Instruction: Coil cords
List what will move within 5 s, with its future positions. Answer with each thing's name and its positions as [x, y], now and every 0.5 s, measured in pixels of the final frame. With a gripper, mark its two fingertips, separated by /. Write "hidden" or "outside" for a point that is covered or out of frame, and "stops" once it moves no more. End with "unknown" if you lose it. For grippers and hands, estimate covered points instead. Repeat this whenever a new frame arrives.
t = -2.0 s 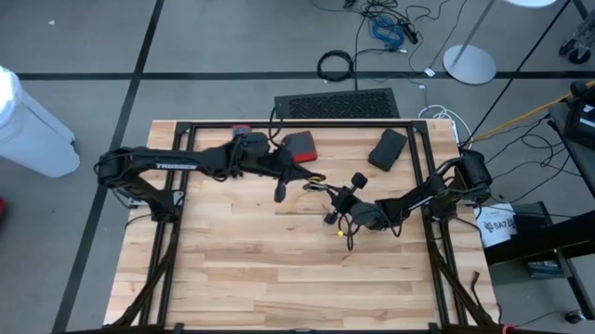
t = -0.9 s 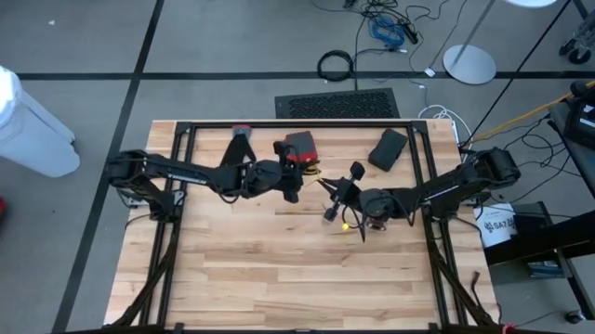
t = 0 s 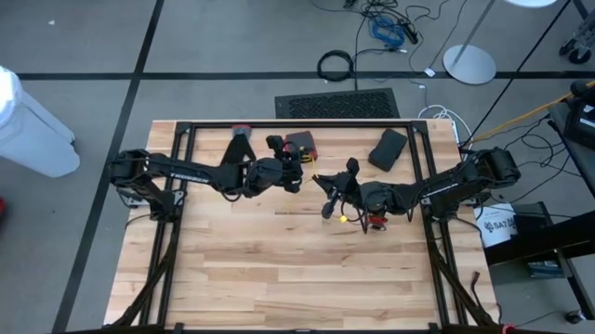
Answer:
black wire spool: [305, 159] [308, 154] [318, 158] [324, 155] [329, 154] [331, 155] [331, 154] [329, 161] [329, 165] stops
thin yellow wire: [312, 168] [315, 163] [314, 164] [319, 161] [321, 160] [321, 162] [320, 166] [318, 173] [316, 178] stops
robot's left gripper: [302, 150]/[302, 150] [306, 148]/[306, 148] [315, 153]/[315, 153] [318, 148]/[318, 149] [322, 145]/[322, 145] [324, 148]/[324, 148] [324, 147]/[324, 147] [324, 153]/[324, 153] [324, 156]/[324, 156] stops
robot's right gripper: [313, 178]/[313, 178] [313, 173]/[313, 172] [309, 175]/[309, 175] [316, 168]/[316, 167] [318, 165]/[318, 165] [316, 171]/[317, 170] [324, 182]/[325, 181] [325, 188]/[327, 185] [326, 195]/[329, 191] [329, 202]/[331, 198] [329, 204]/[331, 200]

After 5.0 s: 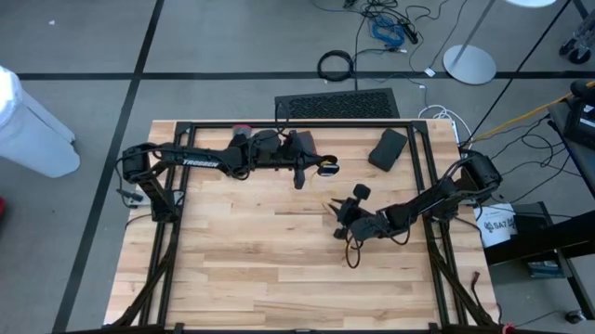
thin yellow wire: [312, 181] [310, 182] [306, 183] [303, 184] [299, 185] [297, 185] [297, 185] [297, 185] stops
robot's right gripper: [329, 204]/[331, 200] [326, 205]/[328, 202] [319, 208]/[321, 204] [313, 215]/[314, 211] [305, 218]/[306, 214] [306, 215]/[307, 211] [304, 219]/[305, 215] [304, 222]/[304, 218] [299, 219]/[300, 215] [300, 219]/[300, 215] [303, 215]/[303, 214]

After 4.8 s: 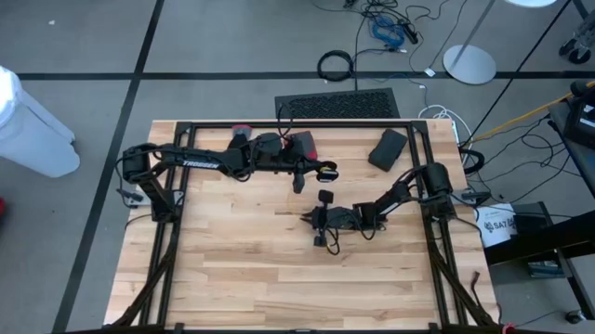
black wire spool: [326, 174] [324, 183] [316, 186] [306, 189] [299, 189] [300, 191] [305, 194] [309, 189] [311, 173] [310, 166] [300, 185]
thin yellow wire: [297, 187] [298, 193] [310, 192] [320, 190] [318, 190] [319, 190] [319, 189] [321, 185] [322, 177] [321, 174] [319, 182]
robot's left gripper: [323, 165]/[323, 165] [321, 173]/[321, 173] [315, 173]/[315, 173] [304, 180]/[304, 180] [298, 178]/[298, 178] [299, 183]/[299, 183] [305, 191]/[305, 191] [308, 181]/[308, 181] [310, 162]/[310, 162] [309, 151]/[309, 151] [299, 175]/[299, 175]
robot's right gripper: [301, 217]/[301, 216] [311, 209]/[311, 209] [339, 196]/[339, 196] [347, 189]/[347, 189] [345, 186]/[345, 186] [337, 181]/[337, 181] [332, 178]/[332, 178] [334, 183]/[334, 183] [337, 192]/[337, 192] [341, 192]/[341, 192] [347, 182]/[347, 182]

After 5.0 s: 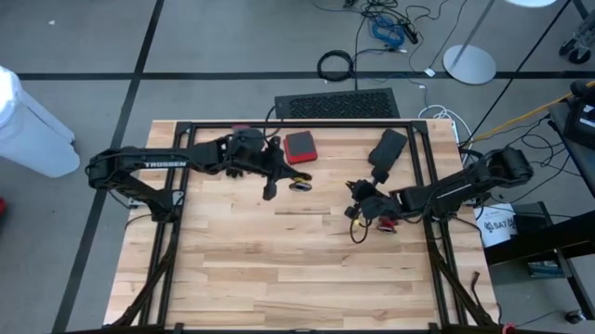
black wire spool: [300, 185] [290, 194] [298, 192] [306, 186] [317, 179] [332, 169] [335, 168] [339, 167] [335, 173] [330, 180] [326, 184]
thin yellow wire: [319, 182] [318, 186] [321, 186] [322, 181] [324, 175] [326, 168] [329, 166] [332, 165] [331, 171] [330, 176] [329, 181]
robot's left gripper: [299, 175]/[299, 175] [290, 184]/[290, 184] [298, 183]/[298, 183] [304, 181]/[304, 181] [316, 174]/[316, 174] [328, 163]/[328, 163] [331, 161]/[331, 161] [334, 159]/[334, 159] [337, 157]/[337, 157] [331, 171]/[331, 171] [323, 176]/[323, 176]
robot's right gripper: [347, 182]/[347, 182] [349, 176]/[349, 176] [348, 174]/[348, 174] [343, 169]/[343, 169] [328, 167]/[328, 167] [319, 175]/[319, 175] [322, 176]/[322, 176] [326, 177]/[326, 177] [333, 178]/[333, 178] [338, 181]/[338, 181] [338, 181]/[338, 181]

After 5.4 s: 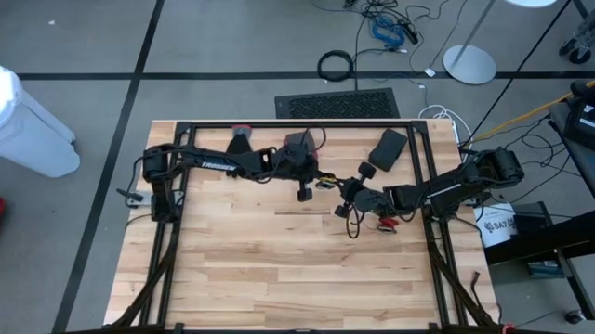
robot's left gripper: [322, 175]/[322, 175] [321, 168]/[321, 168] [317, 173]/[317, 173] [317, 174]/[317, 174] [315, 176]/[315, 176] [317, 183]/[316, 183] [320, 190]/[319, 191] [320, 190]/[319, 191] [317, 184]/[316, 185] stops
robot's right gripper: [333, 180]/[333, 180] [332, 178]/[332, 177] [330, 185]/[330, 185] [329, 191]/[329, 190] [326, 195]/[328, 192] [327, 199]/[329, 195] [328, 196]/[330, 192] stops

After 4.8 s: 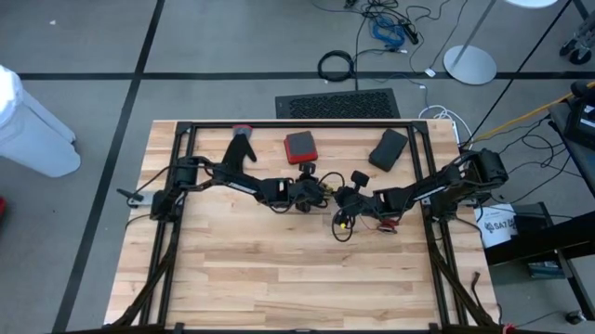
black wire spool: [325, 191] [324, 193] [323, 194] [322, 196] [321, 198] [321, 199] [325, 199] [323, 206] [320, 211] stops
thin yellow wire: [326, 191] [325, 192] [324, 194] [323, 195] [322, 197] [322, 198] [325, 199] [324, 208] [322, 215] stops
robot's left gripper: [313, 183]/[313, 184] [314, 179]/[314, 180] [313, 180]/[313, 182] [316, 175]/[315, 183] [321, 185]/[320, 193] [322, 190]/[321, 195] [321, 192]/[321, 192] [320, 192]/[320, 192] [318, 186]/[318, 187] [313, 200]/[312, 203] [313, 203]/[312, 206]

